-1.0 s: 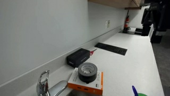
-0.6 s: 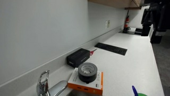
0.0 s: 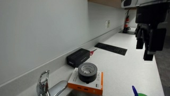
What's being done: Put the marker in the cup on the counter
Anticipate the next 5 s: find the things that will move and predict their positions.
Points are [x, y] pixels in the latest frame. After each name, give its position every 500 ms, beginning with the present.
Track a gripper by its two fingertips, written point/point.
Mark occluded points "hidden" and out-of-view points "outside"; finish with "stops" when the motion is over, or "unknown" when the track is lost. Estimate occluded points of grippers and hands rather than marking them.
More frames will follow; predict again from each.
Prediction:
grey marker with blue cap: [137, 95] [137, 95] [137, 95] [137, 95] [136, 95] [136, 95] [136, 89] [137, 76] [136, 70] [131, 76] [127, 81]
black robot gripper: [139, 49]/[148, 60] [135, 67]/[144, 84] [135, 67]/[143, 85] [132, 75]/[141, 93] [133, 82]/[139, 95] [135, 88]/[138, 95] [136, 83]/[138, 88] [137, 68]/[139, 72] [134, 62]/[135, 65] [126, 69]/[125, 72] [118, 73]/[117, 79]

